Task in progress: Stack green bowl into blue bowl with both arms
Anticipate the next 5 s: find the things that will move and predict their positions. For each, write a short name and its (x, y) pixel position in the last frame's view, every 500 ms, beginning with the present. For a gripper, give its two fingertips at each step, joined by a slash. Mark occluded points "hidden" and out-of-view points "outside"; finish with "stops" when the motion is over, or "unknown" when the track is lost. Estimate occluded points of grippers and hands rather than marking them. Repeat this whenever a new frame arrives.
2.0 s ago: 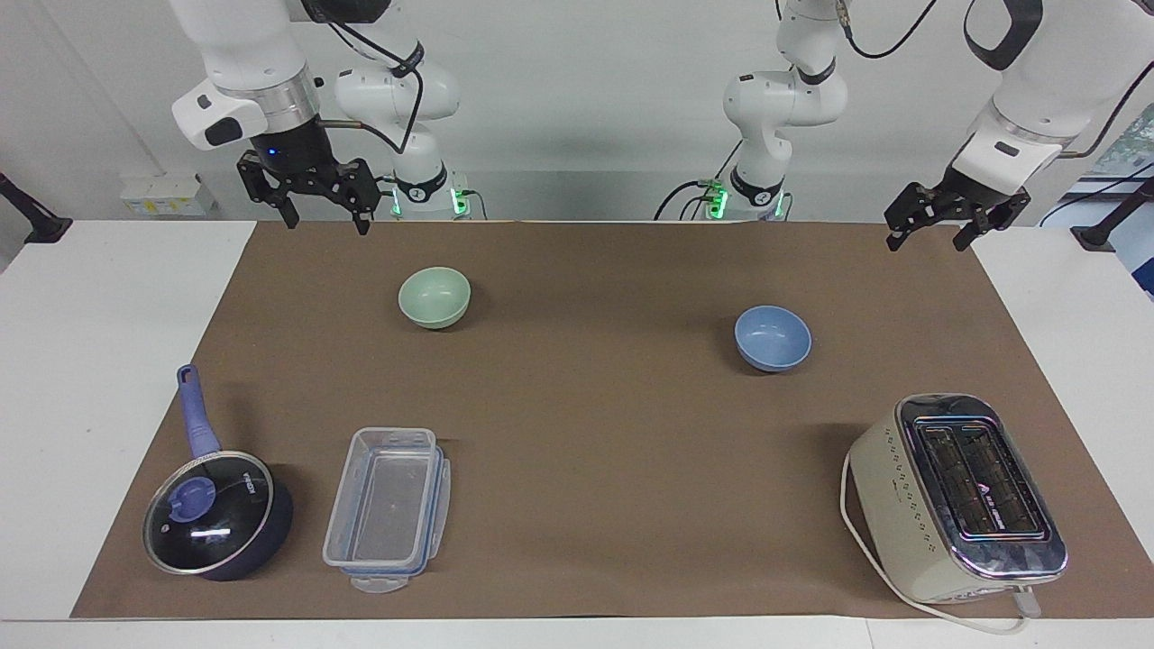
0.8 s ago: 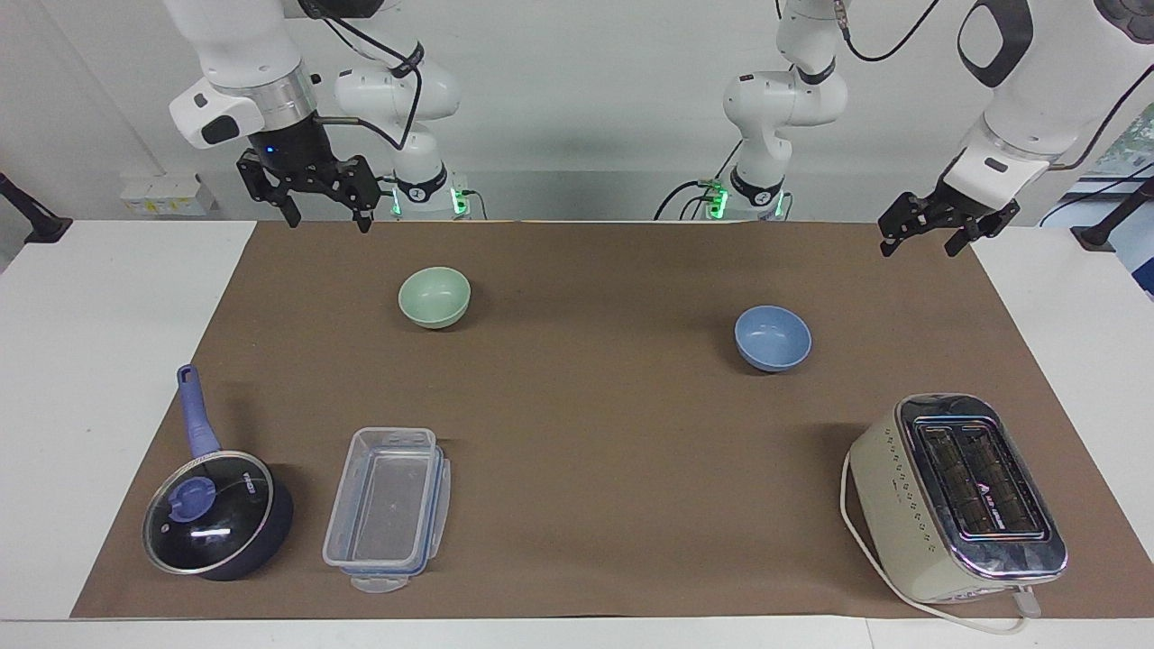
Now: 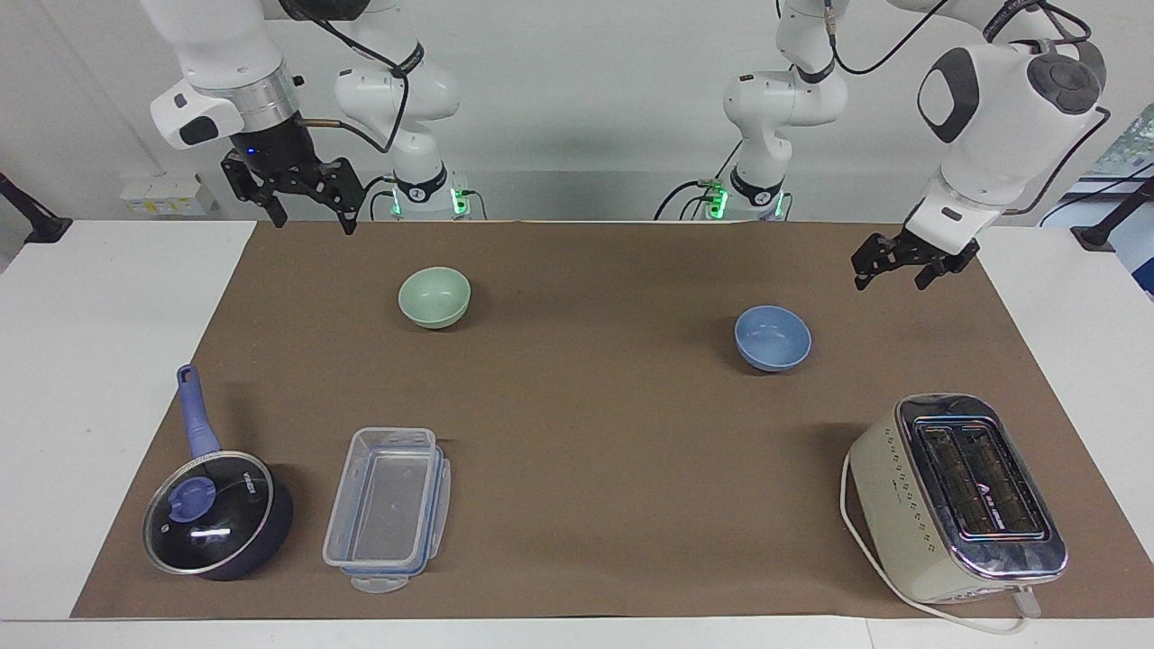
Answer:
blue bowl: (774, 339) (774, 339) (774, 339) (774, 339) (766, 349) (777, 350) (777, 333) (719, 312) (642, 291) (603, 286) (611, 296)
robot's left gripper: (864, 286)/(920, 284) (831, 316)/(883, 312) (801, 339)/(849, 334) (780, 353)/(826, 349) (789, 360)/(800, 358) (809, 355)/(812, 355) (819, 336)/(822, 336) (757, 321)/(760, 321) (669, 301)/(673, 301) (634, 299)/(637, 299) (630, 309)/(650, 310)
robot's right gripper: (284, 222)/(349, 229) (284, 222)/(349, 229) (284, 222)/(349, 229) (284, 222)/(349, 229) (284, 222)/(349, 229) (284, 222)/(349, 229) (284, 222)/(349, 229) (284, 222)/(349, 229) (287, 225)/(351, 232) (297, 232)/(358, 239) (318, 240)/(375, 244)

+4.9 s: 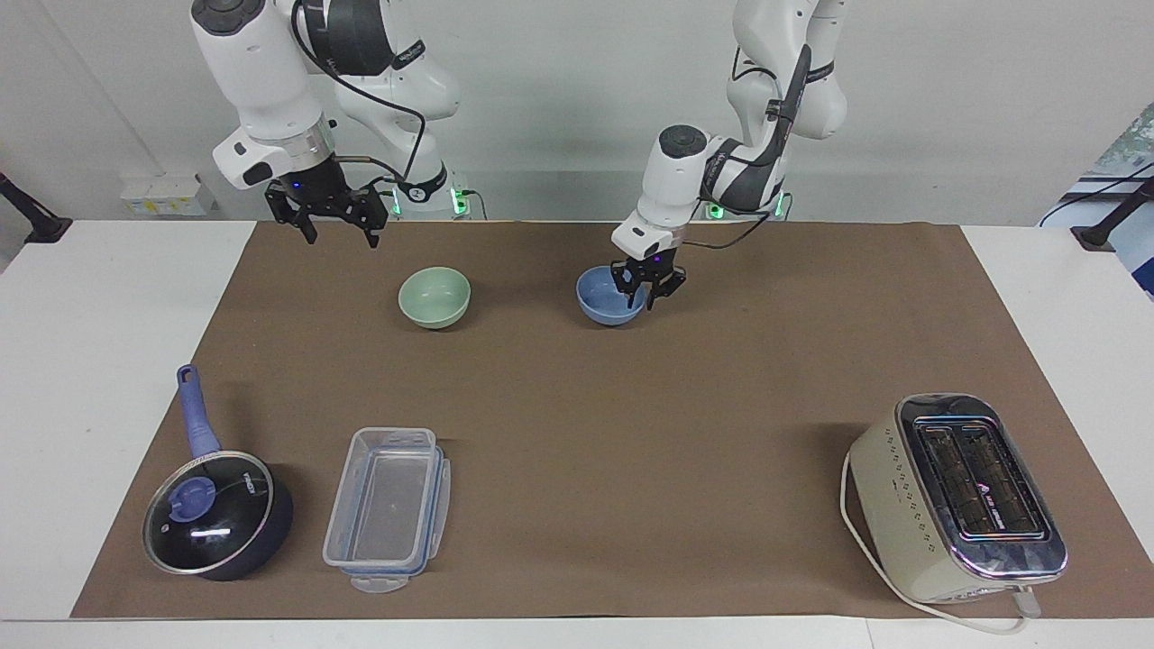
green bowl: (435, 297) (435, 297) (435, 297) (435, 297) (435, 297) (440, 297) (467, 288) (531, 273) (586, 269) (600, 275) (607, 280)
robot's left gripper: (630, 308)/(647, 309) (645, 320)/(691, 319) (725, 329)/(776, 329) (838, 316)/(895, 319) (886, 273)/(947, 275) (915, 256)/(977, 252) stops
robot's right gripper: (315, 240)/(373, 243) (342, 258)/(394, 261) (368, 281)/(415, 283) (376, 289)/(419, 291) (388, 296)/(425, 297) (402, 298)/(415, 299) (420, 291)/(422, 291) (499, 269)/(501, 269) (556, 271)/(558, 271) (564, 274)/(567, 274) (572, 278)/(575, 278)

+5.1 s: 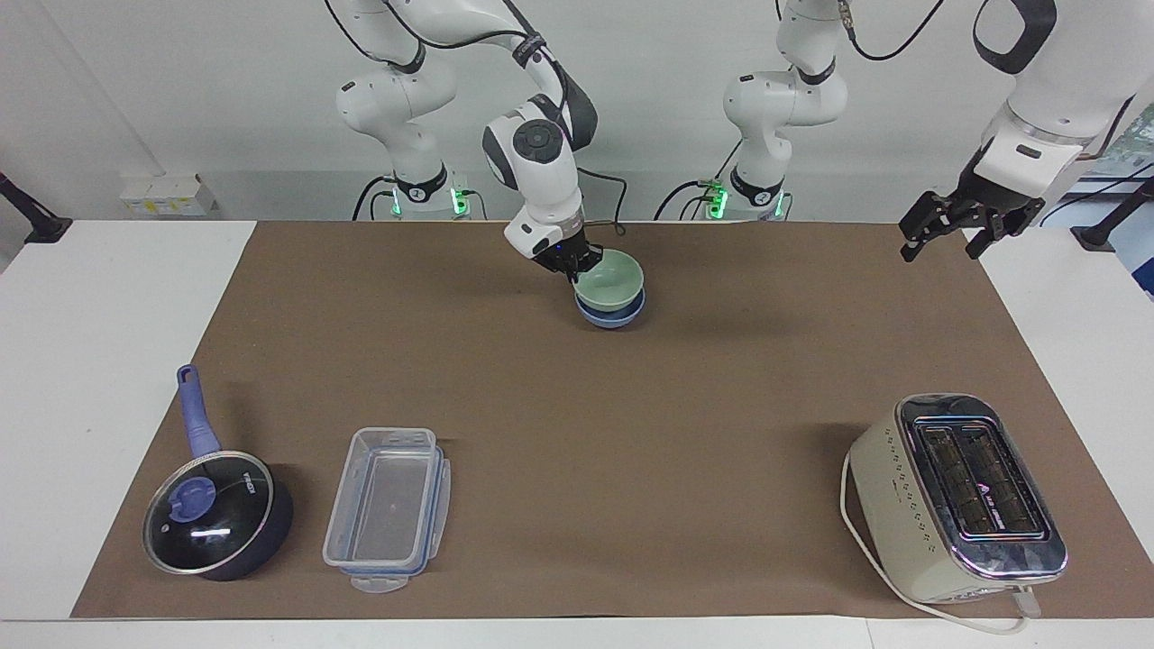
robot's right gripper: (573, 280)/(575, 280) (575, 282)/(577, 282) (573, 284)/(581, 284) (568, 280)/(597, 279) (486, 268)/(536, 265) (368, 261)/(425, 263) (288, 226)/(353, 232) (276, 235)/(342, 241) (281, 232)/(347, 238) stops

